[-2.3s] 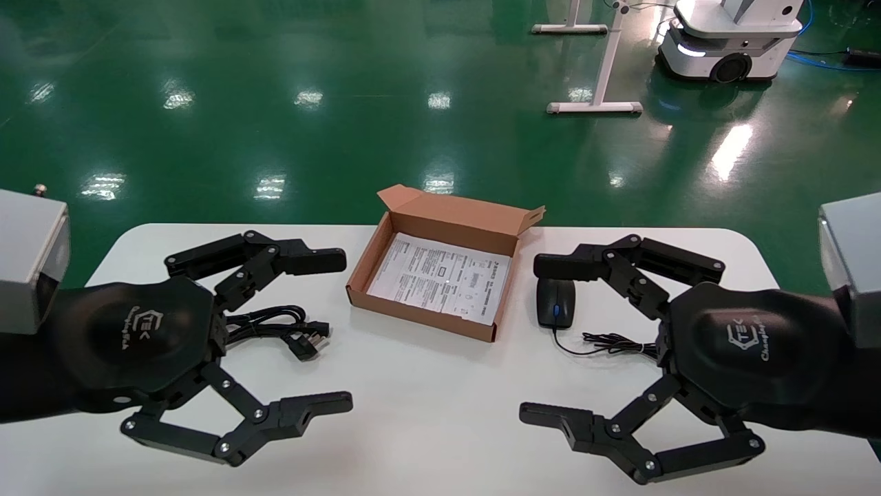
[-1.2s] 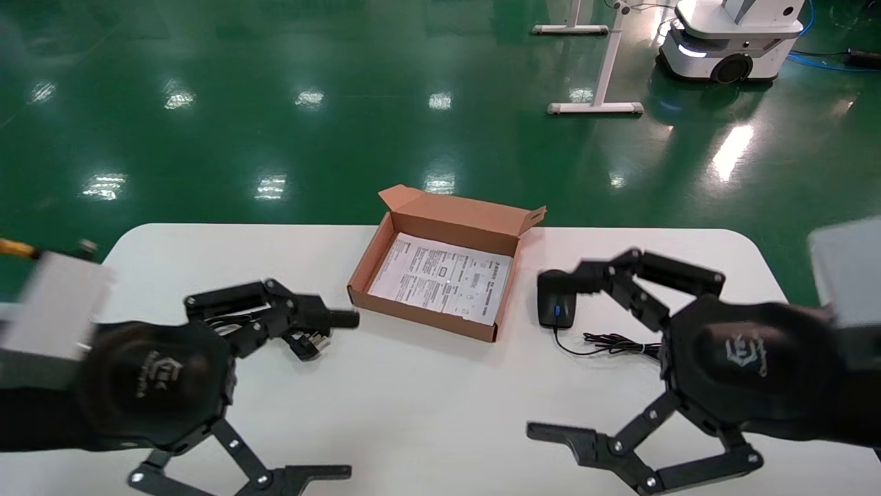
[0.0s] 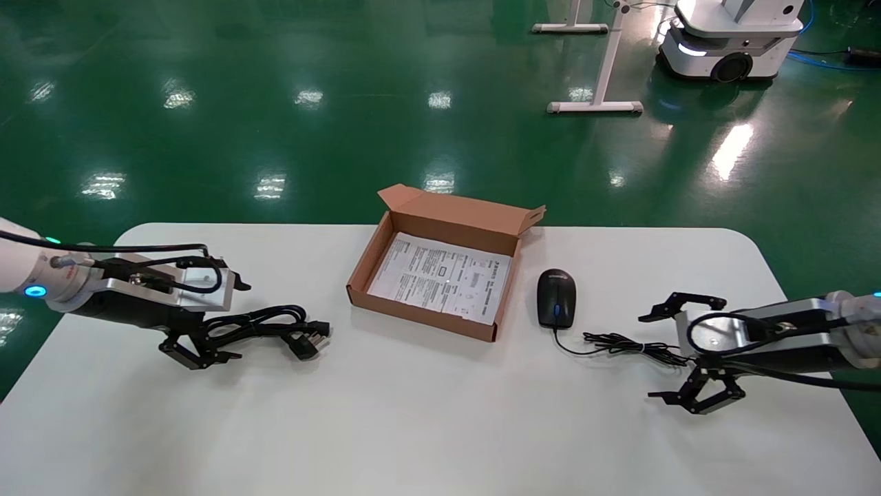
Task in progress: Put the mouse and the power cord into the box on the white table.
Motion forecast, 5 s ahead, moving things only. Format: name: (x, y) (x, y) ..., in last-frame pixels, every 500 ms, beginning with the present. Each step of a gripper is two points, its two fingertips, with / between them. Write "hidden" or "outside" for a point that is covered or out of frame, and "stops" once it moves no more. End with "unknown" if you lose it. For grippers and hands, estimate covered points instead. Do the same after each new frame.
black wired mouse: (556, 300) (556, 300) (556, 300) (556, 300) (558, 271) (560, 233) (460, 234) (426, 261) (436, 281) stops
black bundled power cord: (266, 331) (266, 331) (266, 331) (266, 331) (249, 259) (229, 169) (235, 88) (238, 67) (244, 86) (281, 139) (332, 188)
robot's left gripper: (236, 349)/(247, 295) (238, 350)/(247, 298) (241, 353)/(249, 304) (245, 345)/(251, 310) (246, 327)/(248, 313) (222, 205)/(221, 199) (225, 77)/(222, 71) (215, 73)/(213, 67) (222, 90)/(220, 84) (266, 138)/(265, 132) (360, 193)/(361, 188)
robot's right gripper: (658, 383)/(650, 323) (639, 365)/(639, 311) (637, 363)/(637, 313) (633, 356)/(633, 321) (630, 337)/(631, 324) (602, 203)/(603, 199) (506, 154)/(506, 150) (463, 210)/(464, 206) (444, 261)/(444, 257) (446, 254)/(446, 246) (490, 246)/(492, 219)

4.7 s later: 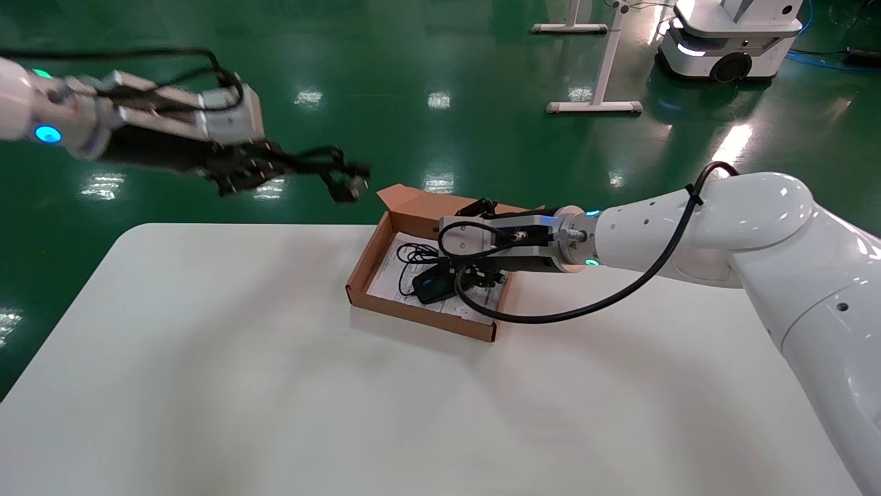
black bundled power cord: (301, 169) (352, 200) (403, 230) (443, 255) stops
robot's left gripper: (298, 166)/(298, 160) (394, 208)/(395, 203) (427, 229)/(427, 224) (432, 236)/(433, 226) (438, 245)/(434, 217) (424, 255)/(408, 203) (388, 285)/(370, 211) (337, 373)/(334, 266) (325, 402)/(327, 284) (328, 393)/(328, 279) (328, 391)/(329, 277)
robot's right gripper: (450, 250)/(451, 236) (536, 247)/(539, 211) (589, 262)/(597, 210) (584, 264)/(594, 208) (556, 267)/(571, 209) (539, 275)/(558, 212) (536, 303)/(555, 226) (547, 378)/(555, 271) (551, 404)/(556, 286) (550, 395)/(556, 281) (550, 392)/(556, 280)

